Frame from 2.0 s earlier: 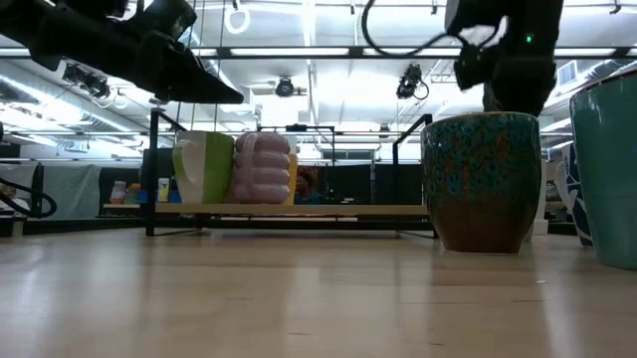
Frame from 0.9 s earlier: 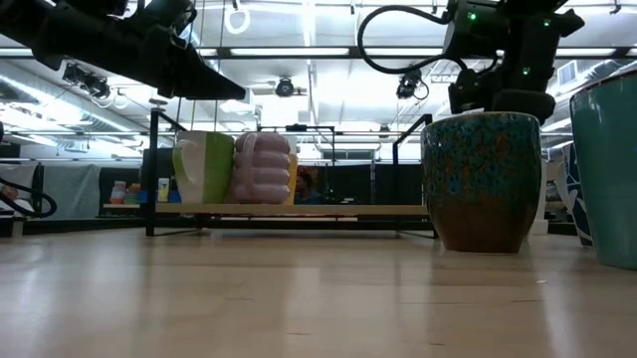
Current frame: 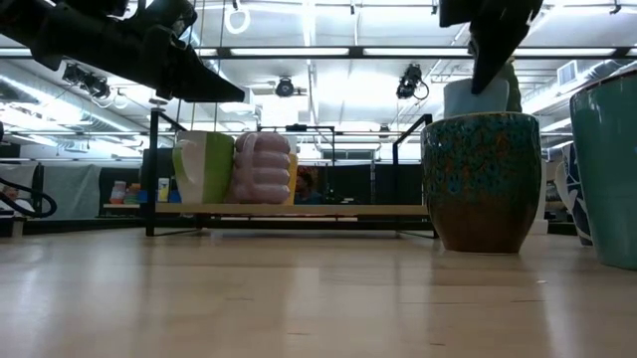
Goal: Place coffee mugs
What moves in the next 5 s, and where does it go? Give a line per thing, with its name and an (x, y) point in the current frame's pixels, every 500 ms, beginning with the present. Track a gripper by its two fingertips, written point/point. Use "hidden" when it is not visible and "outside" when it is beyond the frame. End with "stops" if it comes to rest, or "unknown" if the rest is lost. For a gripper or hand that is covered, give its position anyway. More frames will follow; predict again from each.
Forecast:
light blue mug: (476, 123) (480, 63) (418, 5) (387, 64) (355, 123) (334, 162) (329, 171) (325, 176) stops
robot's right gripper: (474, 94)/(474, 94) (486, 27)/(484, 30) outside (395, 36)/(392, 37) (351, 108)/(350, 109) (331, 147)/(330, 146) (327, 152)/(326, 152) (325, 157)/(325, 157) (319, 154)/(318, 154) (311, 150)/(313, 152) (318, 130)/(317, 131)

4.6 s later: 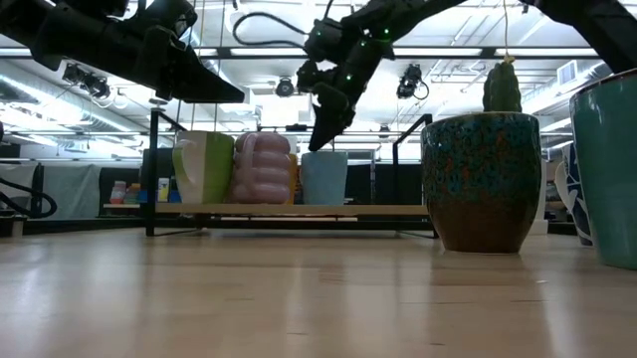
robot's right gripper: (310, 148)/(312, 149) (326, 134)/(323, 135) (347, 148)/(338, 145) (341, 156)/(335, 154) (334, 154)/(332, 153) (328, 151)/(327, 151) (322, 148)/(320, 148) (323, 148)/(319, 147) (327, 148)/(321, 148) (326, 146)/(320, 145) (341, 99)/(335, 111)

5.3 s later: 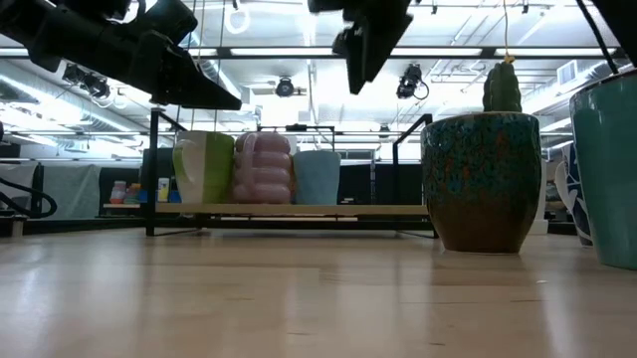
speckled teal and brown mug: (481, 182) (481, 182) (481, 182) (476, 182) (452, 174) (418, 133) (385, 132) (375, 148) (371, 158) (370, 170) (368, 173)
robot's right gripper: (368, 81)/(355, 93) (422, 57)/(401, 79) (479, 92)/(459, 110) (490, 138)/(473, 148) (480, 150)/(474, 152) (452, 98)/(444, 100) (397, 113)/(393, 113) (388, 134)/(385, 134) (385, 142)/(383, 142) (384, 162)/(381, 162) (383, 162)/(378, 161)

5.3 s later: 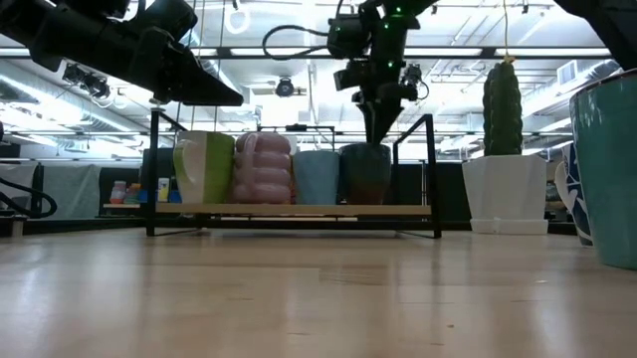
teal mug with white handle: (633, 169) (633, 169) (633, 169) (633, 169) (633, 169) (633, 169) (617, 170) (552, 150) (470, 133) (395, 134) (349, 145)
robot's right gripper: (375, 144)/(369, 143) (385, 125)/(379, 126) (384, 86)/(378, 93) (417, 29)/(402, 43) (515, 60)/(488, 74) (582, 89)/(552, 103) (578, 136)/(556, 142) (508, 127)/(503, 129) (441, 110)/(437, 112) (375, 96)/(372, 97) (336, 112)/(333, 111)

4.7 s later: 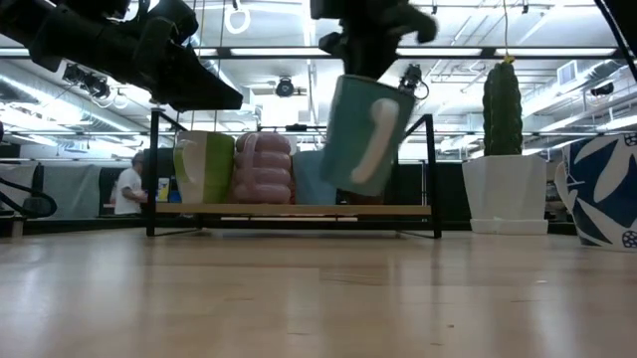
teal mug with white handle: (366, 135) (337, 152) (334, 159) (334, 159) (329, 162) (329, 163) (329, 163) (329, 163) (329, 163) (319, 164) (318, 164)
robot's right gripper: (355, 103)/(352, 104) (333, 119)/(330, 118) (329, 129)/(327, 128) (330, 131)/(328, 131) (328, 132)/(325, 131) (321, 129)/(317, 126) (341, 110)/(338, 109) (356, 99)/(357, 104) (367, 142)/(368, 143) (352, 143)/(354, 142) (358, 129)/(359, 129)

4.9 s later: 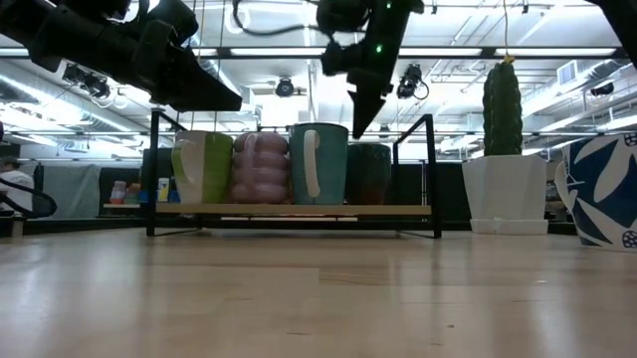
blue and white patterned mug: (606, 190) (606, 190) (606, 190) (606, 190) (604, 190) (607, 190) (612, 189) (619, 189) (621, 189) (617, 189) (610, 189)
robot's left gripper: (241, 106)/(240, 101) (240, 108)/(239, 104) (241, 104)/(240, 101) (243, 100)/(242, 97) (243, 101)/(242, 97) (243, 101)/(242, 97) (243, 101)/(242, 97) (246, 89)/(244, 91) (251, 65)/(250, 67) stops
robot's right gripper: (356, 137)/(358, 136) (412, 105)/(410, 112) (539, 119)/(530, 124) (593, 145)/(595, 145) (551, 183)/(555, 185) (543, 182)/(544, 187) (553, 182)/(546, 187) (606, 142)/(590, 156) (585, 107)/(588, 117) (604, 139)/(605, 141) (592, 164)/(590, 165)

